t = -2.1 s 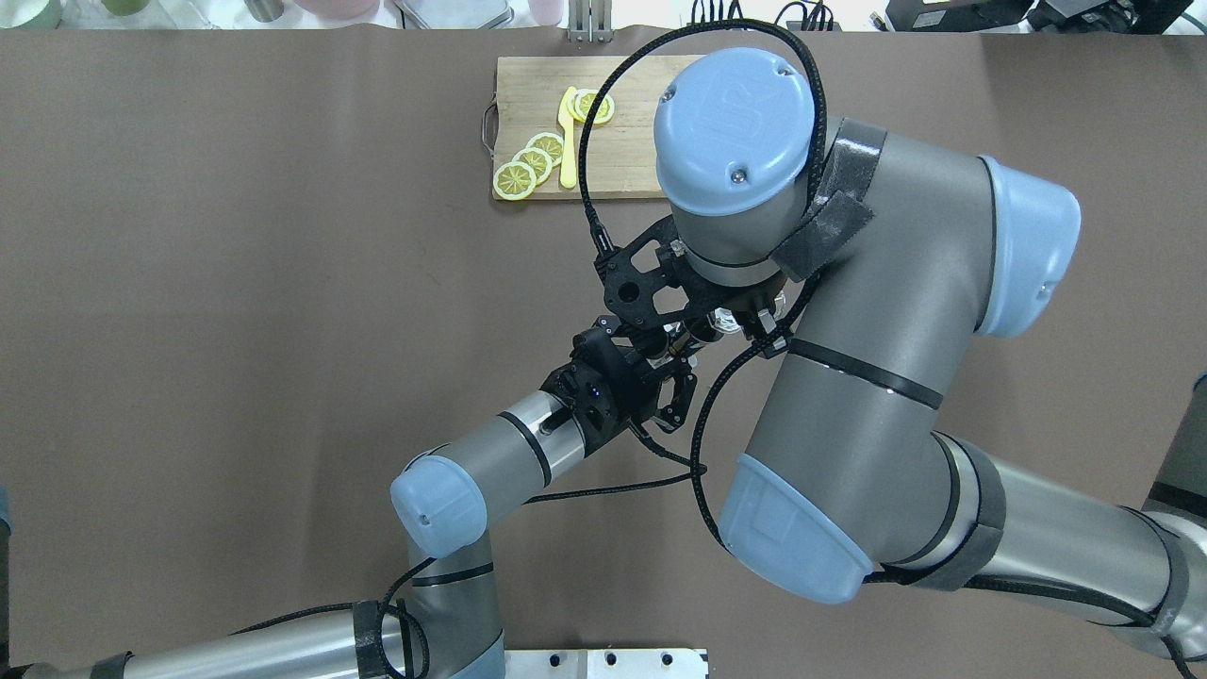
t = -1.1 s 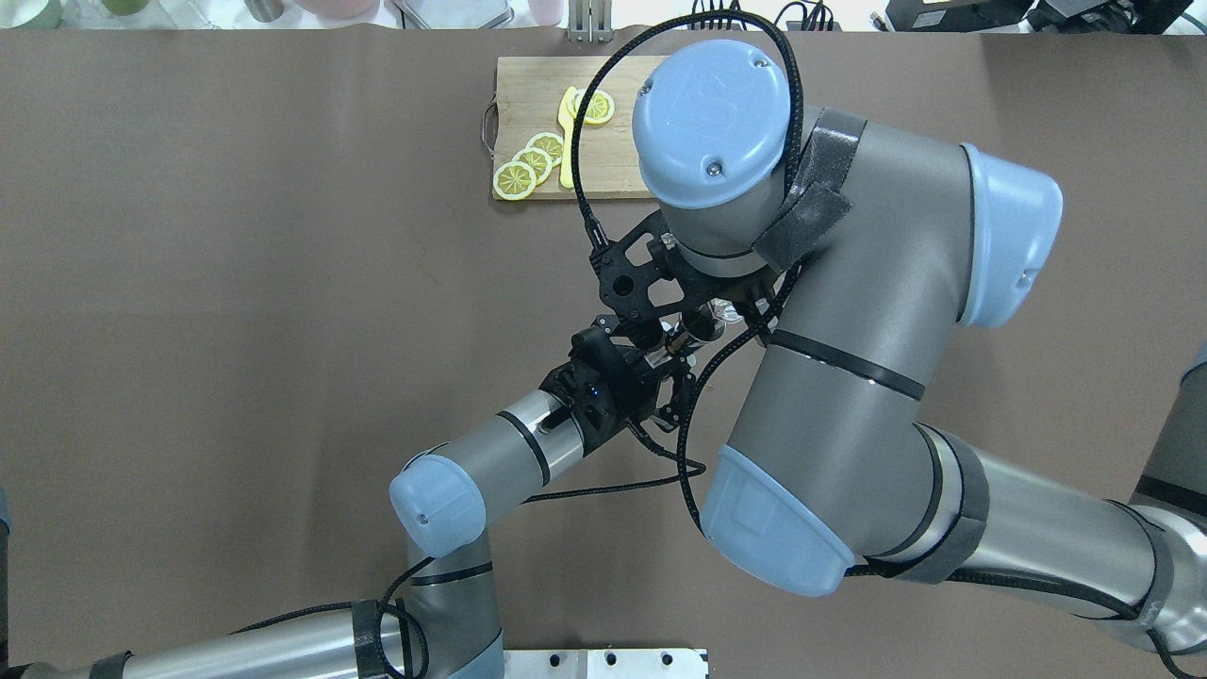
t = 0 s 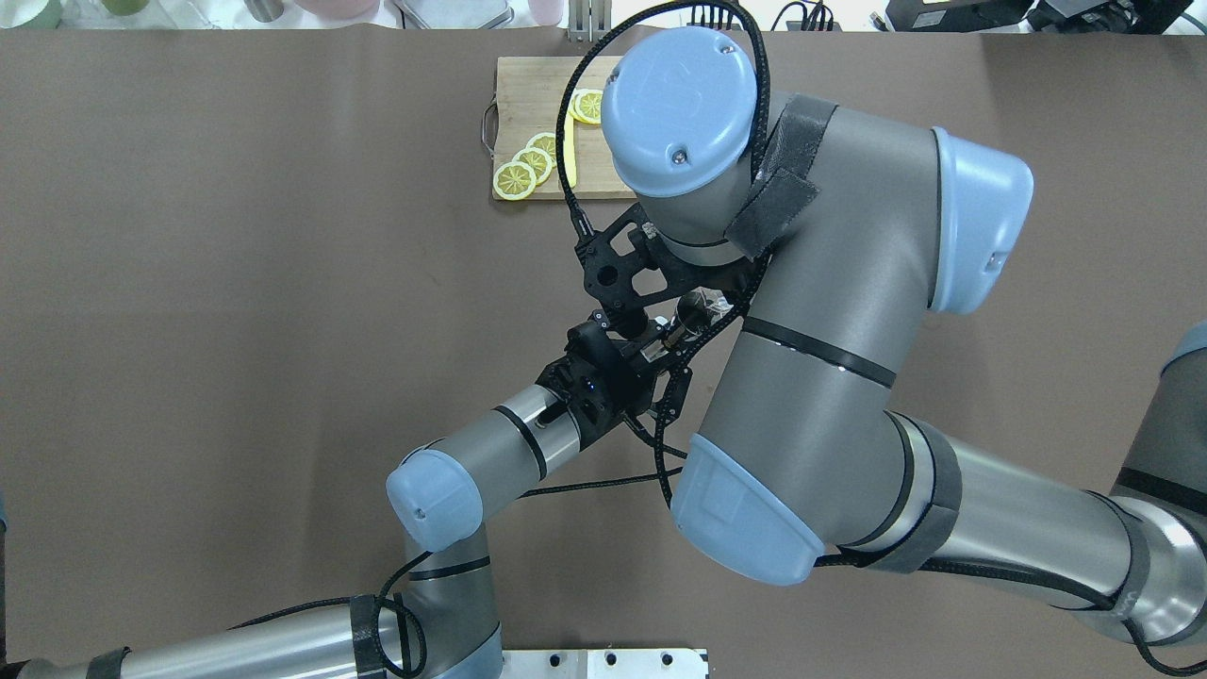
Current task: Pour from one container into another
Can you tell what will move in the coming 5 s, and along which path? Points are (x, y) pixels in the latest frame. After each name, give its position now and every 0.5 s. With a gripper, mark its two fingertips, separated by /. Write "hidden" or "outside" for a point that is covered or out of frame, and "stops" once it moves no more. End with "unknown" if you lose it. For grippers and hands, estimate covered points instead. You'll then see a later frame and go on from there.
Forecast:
steel jigger: (685, 323) (685, 319) (685, 318) (685, 317) (685, 317) (684, 317) (683, 317) (681, 317) (679, 317) (678, 310) (660, 272)
small clear glass: (717, 300) (713, 296) (713, 295) (712, 294) (707, 296) (704, 296) (702, 296) (704, 290) (742, 239) (833, 186) (952, 164)
robot's left gripper: (690, 320)/(702, 334) (689, 318)/(701, 333) (689, 317)/(701, 332) (689, 317)/(700, 331) (689, 316)/(700, 331) (689, 316)/(700, 331) (688, 316)/(700, 331) (685, 315)/(697, 330) (682, 315)/(693, 329) (678, 308)/(689, 323) (662, 274)/(674, 288)
robot's right gripper: (750, 312)/(726, 271) (747, 307)/(723, 267) (750, 301)/(726, 261) (751, 298)/(727, 258) (749, 300)/(725, 260) (746, 301)/(722, 261) (741, 305)/(717, 264) (737, 308)/(713, 267) (765, 268)/(743, 224) (846, 222)/(827, 174) (955, 201)/(937, 154)

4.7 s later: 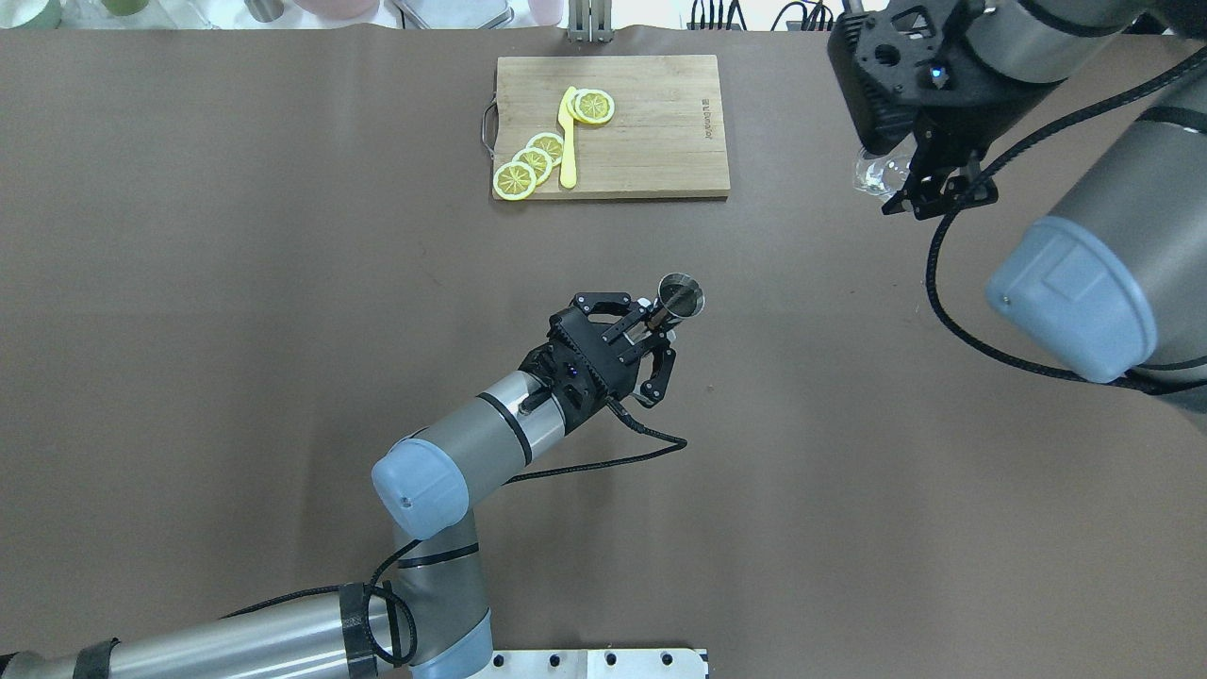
steel jigger: (675, 306) (649, 248) (606, 183) (538, 134) (415, 81) (298, 66) (255, 79) (251, 88) (256, 74) (251, 79) (248, 95)
small clear glass: (883, 172) (1001, 158) (1078, 144) (1087, 149) (1082, 160) (1075, 162) (1066, 162) (1030, 169) (980, 186) (981, 197) (989, 229)
robot's left gripper: (672, 299)/(684, 314) (653, 246)/(665, 261) (603, 178)/(616, 192) (537, 127)/(551, 141) (414, 78)/(429, 91) (291, 60)/(308, 70) (258, 83)/(275, 91) (261, 92)/(278, 99) (272, 80)/(288, 86) (272, 84)/(288, 89) (264, 101)/(280, 102)
robot's right gripper: (892, 210)/(874, 162) (997, 198)/(980, 151) (1068, 182)/(1054, 137) (1075, 179)/(1063, 139) (1069, 190)/(1058, 154) (1061, 189)/(1054, 153) (1052, 183)/(1049, 149) (1013, 187)/(1016, 154) (961, 200)/(970, 170) (959, 204)/(972, 174) (980, 238)/(996, 208)

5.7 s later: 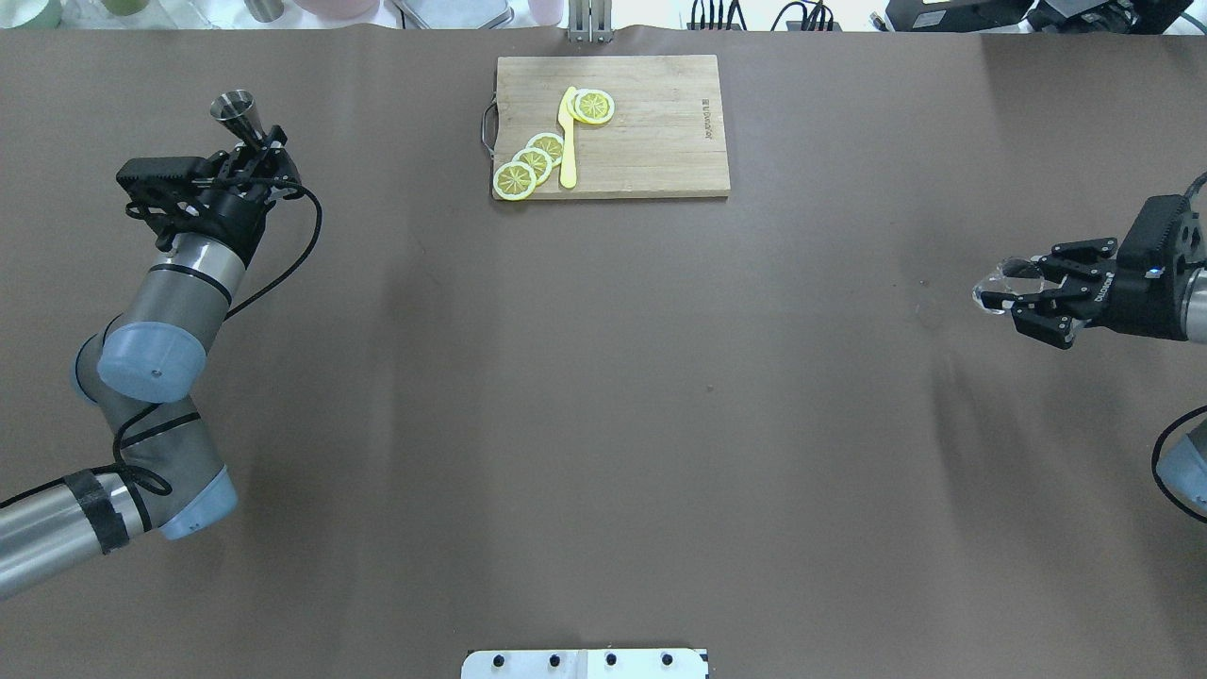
steel jigger: (247, 128) (233, 136) (222, 131) (213, 121) (207, 119) (208, 134) (209, 155) (201, 167) (234, 181) (252, 201) (271, 224)
small clear glass: (1003, 290) (984, 310) (977, 324) (978, 336) (975, 343) stops
robot's left gripper: (266, 131)/(281, 131) (256, 140)/(271, 139) (235, 137)/(251, 135) (228, 120)/(245, 118) (225, 120)/(242, 116) (230, 137)/(246, 132) (225, 156)/(242, 150) (215, 160)/(231, 153) (246, 172)/(260, 164) (259, 194)/(274, 187) (277, 219)/(291, 213)
robot's right gripper: (983, 296)/(1001, 268) (959, 319)/(975, 292) (957, 335)/(969, 304) (958, 349)/(966, 316) (964, 358)/(967, 324) (955, 354)/(956, 320) stops

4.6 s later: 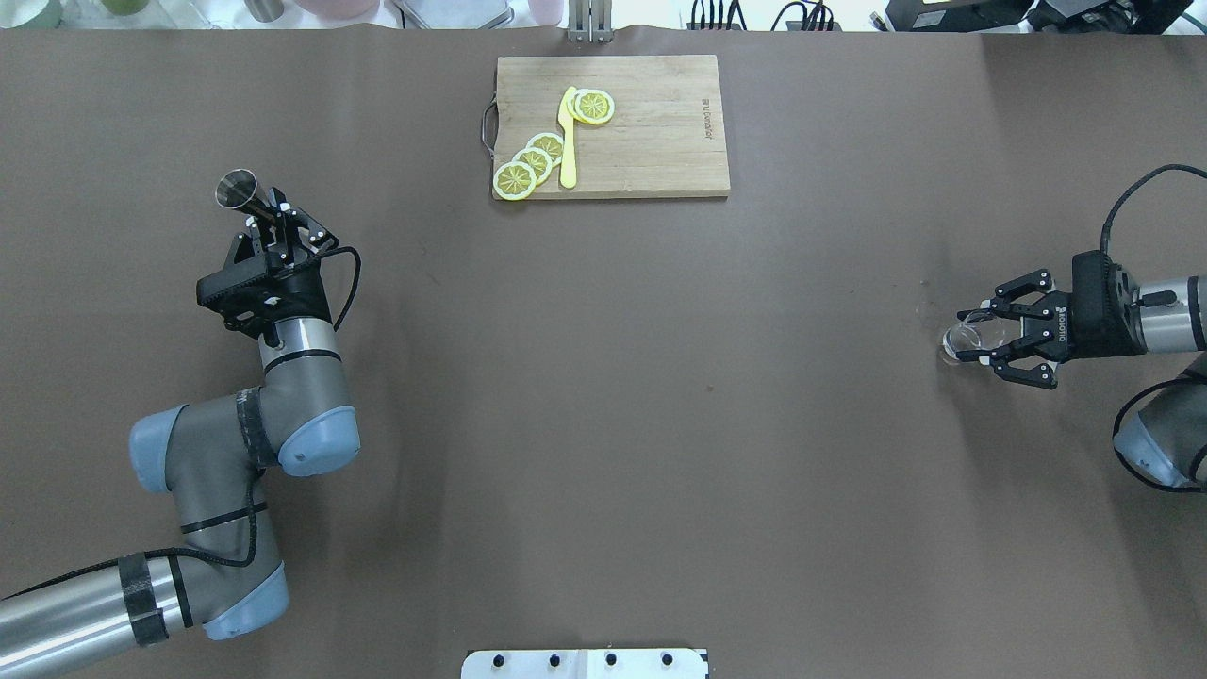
steel jigger: (255, 204) (272, 226) (282, 238) (294, 248) (306, 251) (313, 255) (320, 260) (323, 262) (323, 262) (326, 270) (329, 277)
robot's left gripper: (261, 198)/(276, 191) (279, 222)/(294, 216) (284, 232)/(299, 227) (295, 244)/(310, 239) (306, 243)/(321, 238) (321, 251)/(336, 246) (321, 252)/(336, 248) (321, 252)/(337, 249) (321, 253)/(337, 249) stops

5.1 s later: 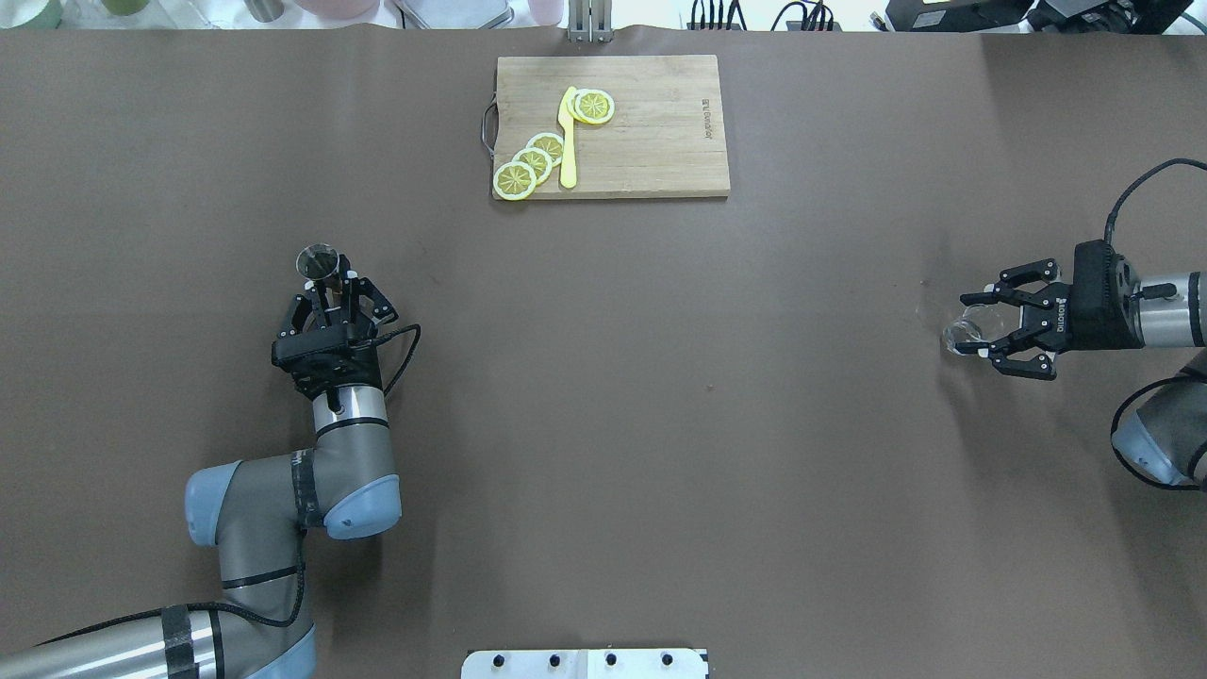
robot's left gripper: (320, 263)/(344, 257) (319, 265)/(346, 258) (301, 279)/(367, 263) (304, 284)/(373, 268) (304, 302)/(374, 288) (291, 310)/(363, 297) (251, 319)/(329, 307) (174, 304)/(266, 297) (154, 255)/(253, 265) (181, 201)/(269, 221) (122, 182)/(203, 202)
robot's right gripper: (956, 345)/(960, 304) (957, 347)/(963, 298) (960, 334)/(968, 282) (996, 280)/(1014, 217) (1041, 246)/(1074, 192) (1119, 224)/(1175, 192) outside outside outside outside outside

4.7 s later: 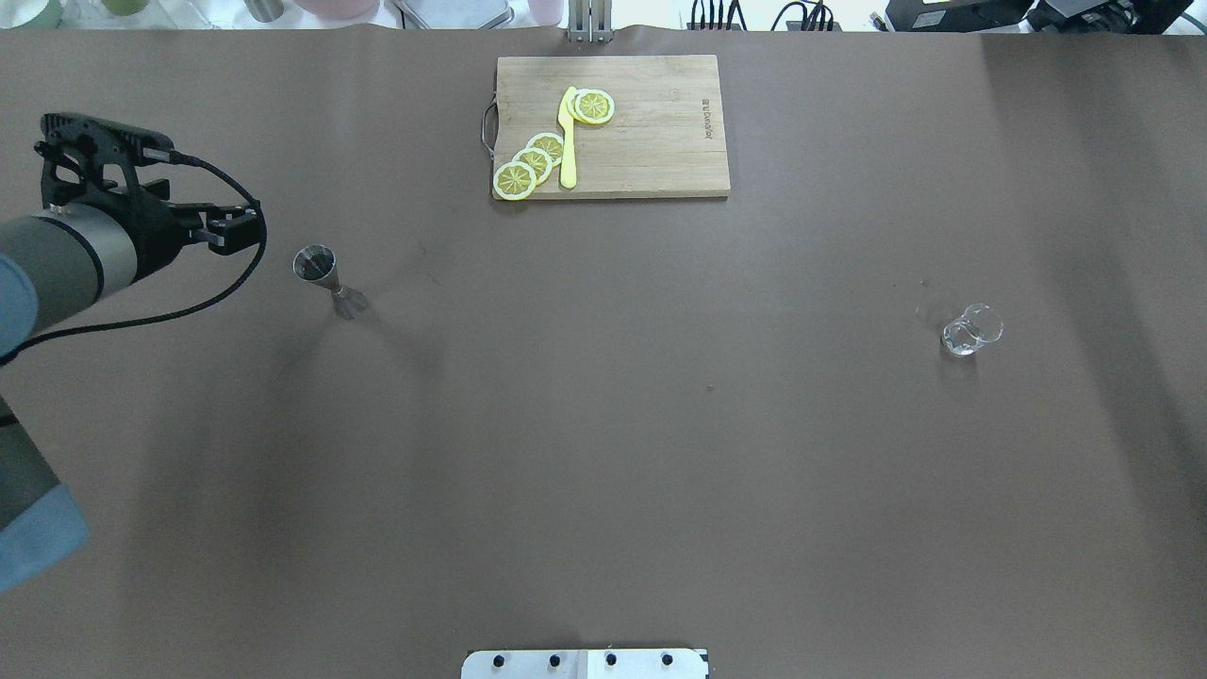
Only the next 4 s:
robot's left gripper: (171, 188)/(255, 209) (78, 199)/(158, 212) outside/(17, 255) outside outside outside stops

